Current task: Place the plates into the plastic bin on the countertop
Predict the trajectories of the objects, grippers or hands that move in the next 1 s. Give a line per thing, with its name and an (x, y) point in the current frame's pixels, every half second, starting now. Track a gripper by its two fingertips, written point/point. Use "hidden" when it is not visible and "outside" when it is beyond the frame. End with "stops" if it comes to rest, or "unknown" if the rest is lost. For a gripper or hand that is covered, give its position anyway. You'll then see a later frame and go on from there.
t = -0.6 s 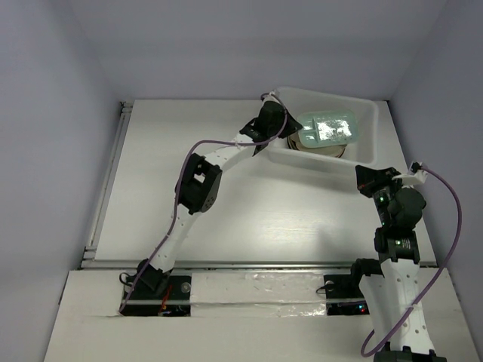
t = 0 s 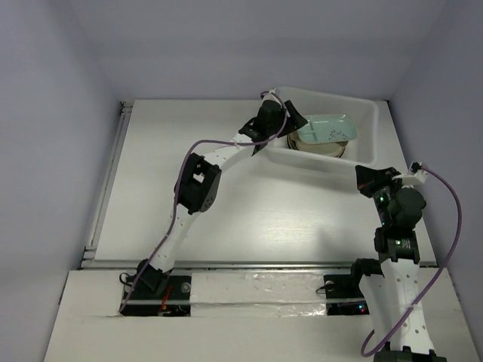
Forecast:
robot's left gripper: (294, 127)/(306, 122) (287, 95)/(309, 91) (241, 122)/(264, 126)

